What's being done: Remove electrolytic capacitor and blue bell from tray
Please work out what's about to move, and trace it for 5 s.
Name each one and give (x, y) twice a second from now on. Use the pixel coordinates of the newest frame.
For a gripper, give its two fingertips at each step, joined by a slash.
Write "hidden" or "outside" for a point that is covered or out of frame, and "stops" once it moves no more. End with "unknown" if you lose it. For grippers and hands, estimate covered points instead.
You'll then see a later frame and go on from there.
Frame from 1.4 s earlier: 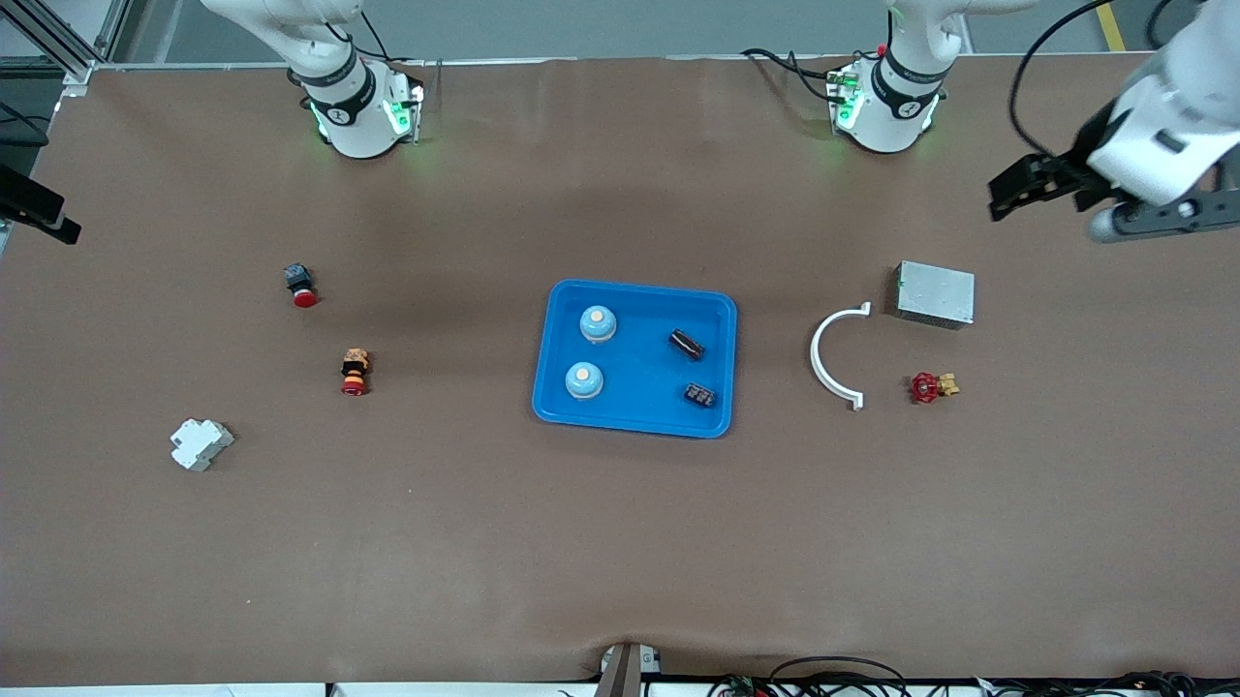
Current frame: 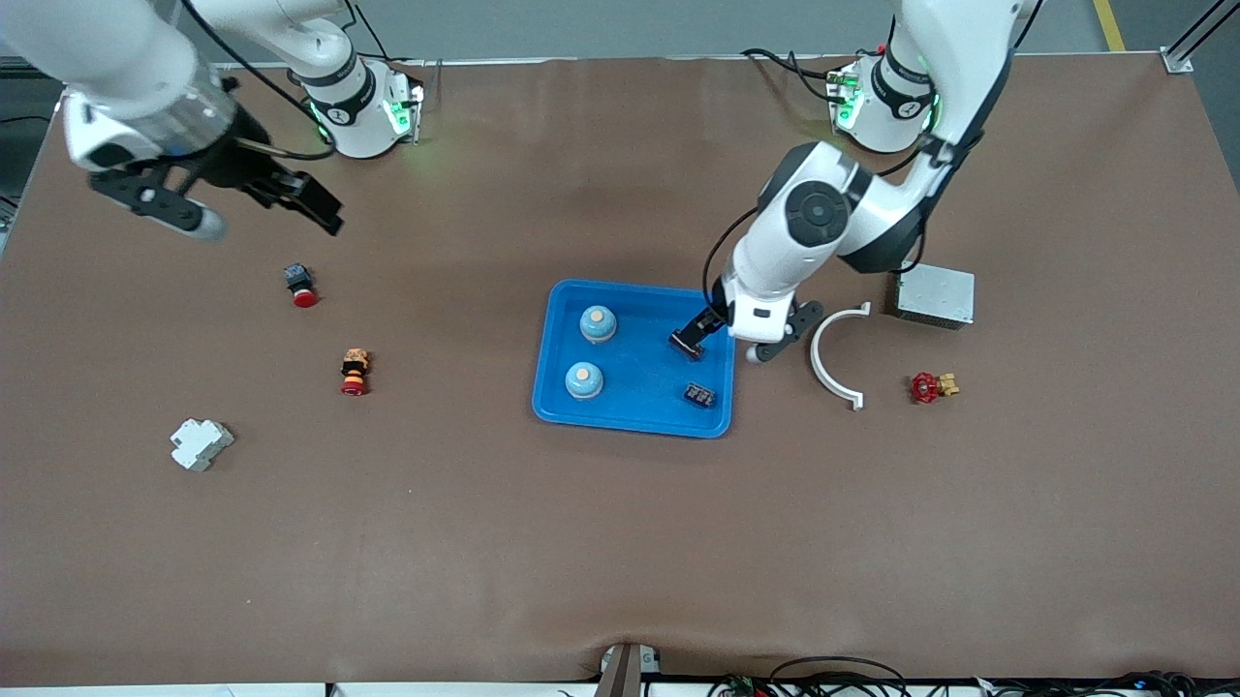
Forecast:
blue bell: (597, 323) (597, 323) (597, 323) (597, 323) (597, 323) (597, 323) (597, 323) (597, 323) (597, 323) (596, 327) (552, 341)
dark cylindrical capacitor: (686, 345) (686, 345) (686, 345) (686, 345) (686, 345) (720, 345) (812, 356) (895, 369) (916, 381) (891, 376) (880, 368)
robot's left gripper: (691, 341)/(730, 309) (675, 347)/(704, 326) (673, 350)/(698, 333) (671, 348)/(694, 333) (680, 345)/(691, 336) (720, 343)/(731, 332) (813, 346)/(824, 333) (892, 358)/(902, 345) (914, 376)/(924, 364) (885, 371)/(895, 360) (871, 371)/(882, 358)
robot's right gripper: (274, 203)/(335, 228) (403, 217)/(455, 244) (490, 244)/(535, 273) (552, 263)/(592, 292) (568, 286)/(606, 315) (573, 307)/(610, 336) (573, 308)/(609, 338) (576, 309)/(611, 338) (582, 312)/(612, 336) (590, 318)/(612, 338) (538, 327)/(566, 347)

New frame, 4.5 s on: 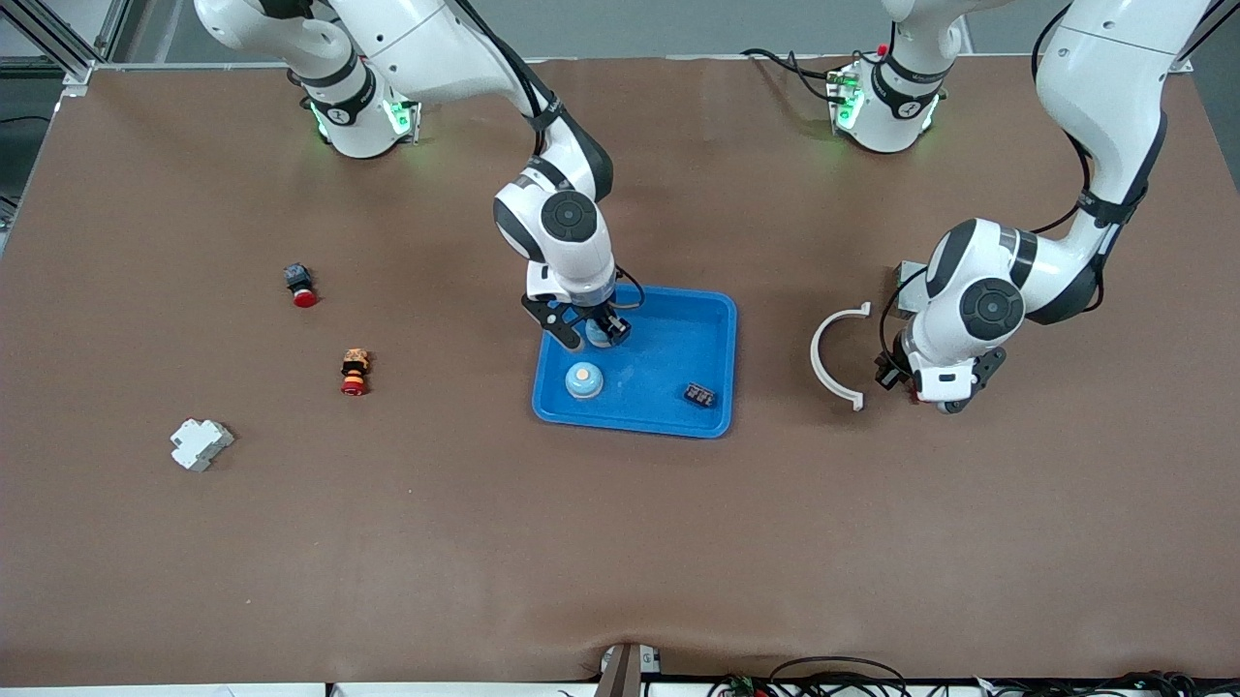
blue bell: (597, 327) (554, 341) (431, 347) (338, 356) (297, 354) (282, 354) (280, 355) (295, 359) stops
robot's left gripper: (885, 371)/(895, 360) (871, 371)/(882, 358) (866, 387)/(897, 352) (867, 401)/(900, 362) (793, 398)/(823, 356) (710, 398)/(735, 353) (683, 400)/(706, 356) (684, 399)/(706, 359) (684, 402)/(705, 366) (690, 408)/(709, 374) (692, 405)/(700, 390)
robot's right gripper: (590, 318)/(612, 338) (540, 327)/(567, 347) (413, 337)/(447, 354) (317, 349)/(354, 359) (288, 350)/(324, 357) (258, 353)/(293, 357) (261, 350)/(294, 354) (279, 358)/(310, 362) (283, 364)/(314, 368) (278, 364)/(313, 370) (269, 369)/(314, 375)

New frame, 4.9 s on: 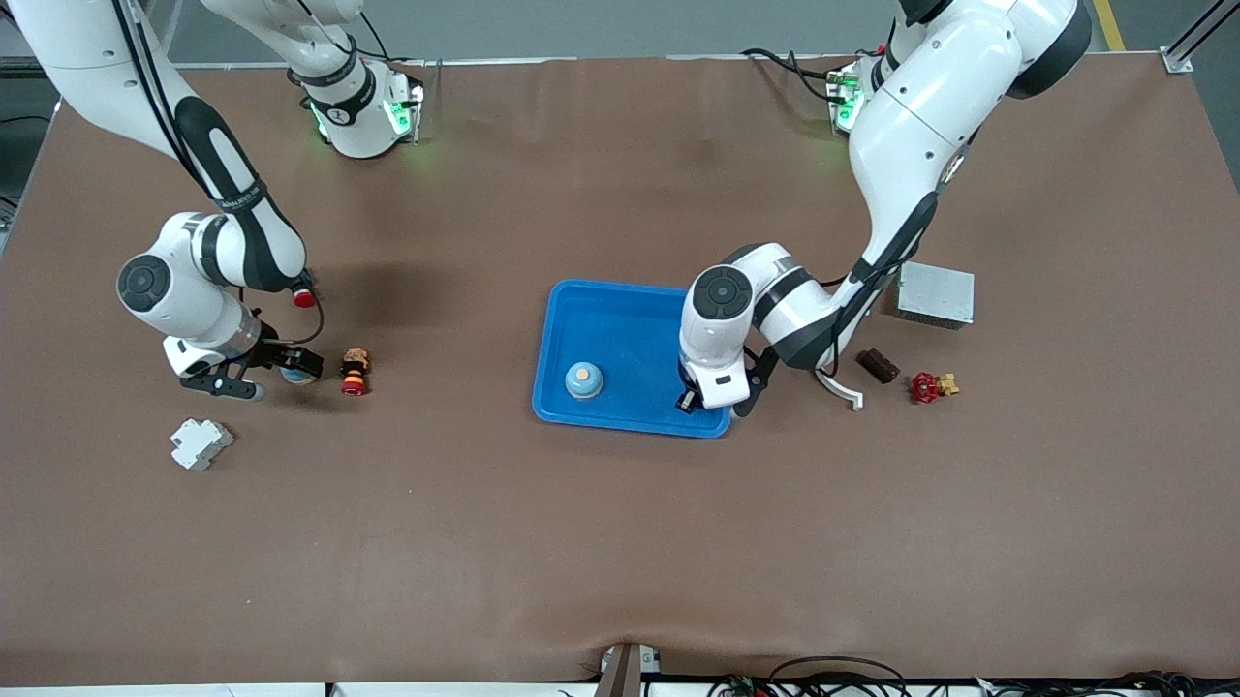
blue bell: (583, 379) (583, 379) (583, 379) (583, 379) (583, 379) (583, 379) (583, 379) (583, 379) (583, 379) (535, 383) (467, 389)
black capacitor with grey markings: (699, 395) (700, 403) (764, 403) (884, 409) (956, 400) (982, 400) (998, 405) (1008, 407) (1009, 407) hidden hidden
robot's left gripper: (692, 404)/(701, 388) (698, 413)/(706, 397) (766, 413)/(776, 396) (886, 415)/(899, 398) (950, 400)/(965, 387) (979, 399)/(995, 388) (998, 410)/(1015, 402) (1002, 410)/(1020, 405) (993, 414)/(1027, 405) (987, 430)/(1045, 422) (968, 434)/(1030, 426)
robot's right gripper: (271, 365)/(316, 372) (245, 373)/(297, 378) (319, 354)/(371, 372) (474, 341)/(520, 368) (549, 366)/(589, 396) (558, 373)/(598, 402) (564, 367)/(604, 394) (570, 372)/(599, 392) (573, 373)/(598, 393) (567, 351)/(594, 372) (486, 374)/(518, 392)

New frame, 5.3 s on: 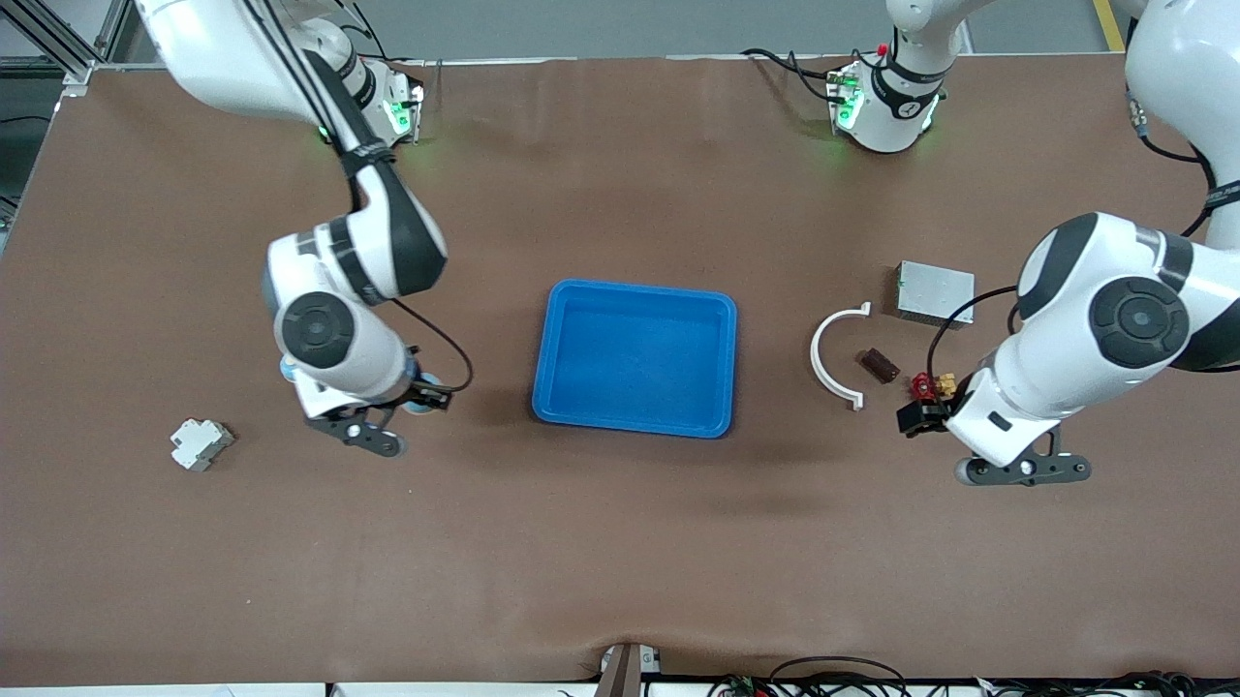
blue bell: (420, 393) (356, 406) (291, 419) (267, 426) (266, 428) (273, 430) stops
robot's left gripper: (914, 432)/(981, 429) (884, 450)/(952, 445) (951, 391)/(1028, 382) (1023, 283)/(1108, 277) (1043, 208)/(1126, 206) (1041, 178)/(1126, 178) (1043, 173)/(1130, 179) (1035, 165)/(1123, 171) (1036, 162)/(1124, 169) stops
robot's right gripper: (403, 388)/(438, 401) (301, 408)/(338, 415) (257, 422)/(294, 425) (247, 427)/(281, 430) (244, 430)/(277, 431) (253, 431)/(285, 433) (257, 434)/(288, 435) (256, 435)/(287, 435) (257, 436)/(289, 437) stops

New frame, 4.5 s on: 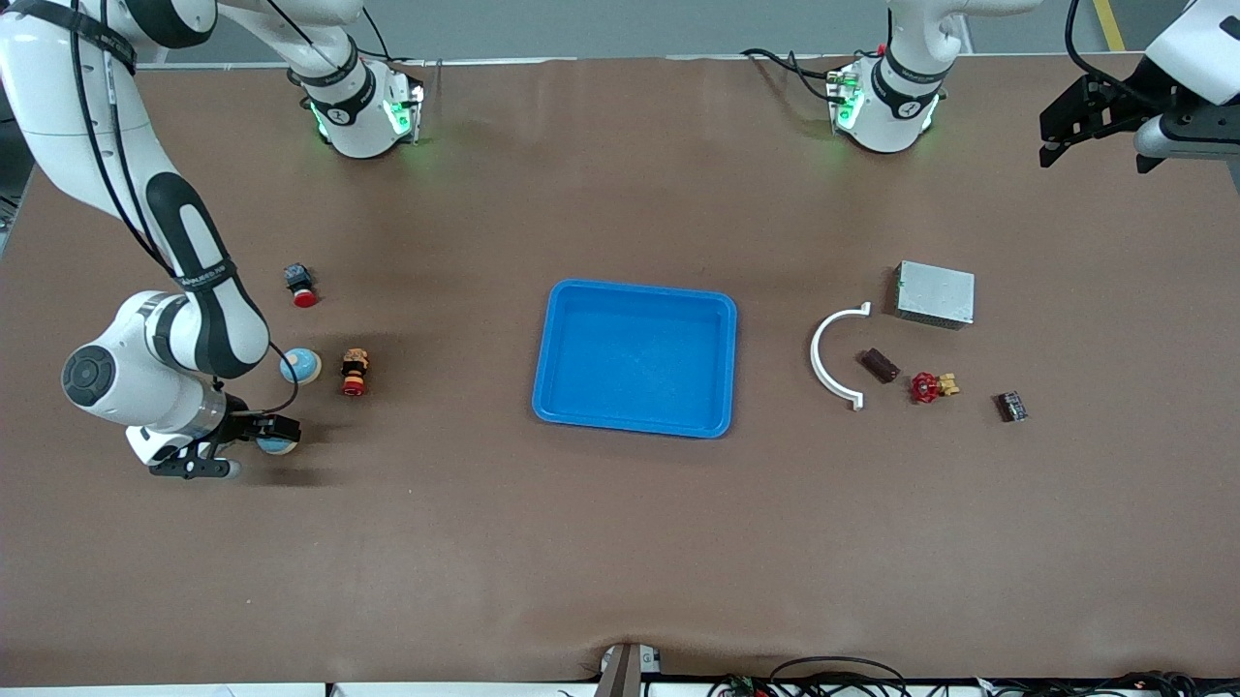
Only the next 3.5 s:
robot's right gripper: (247, 436)/(294, 436) (249, 440)/(297, 440) (232, 438)/(284, 435) (213, 393)/(272, 392) (161, 344)/(228, 342) (109, 305)/(184, 303) (94, 294)/(172, 292) (82, 284)/(161, 282)

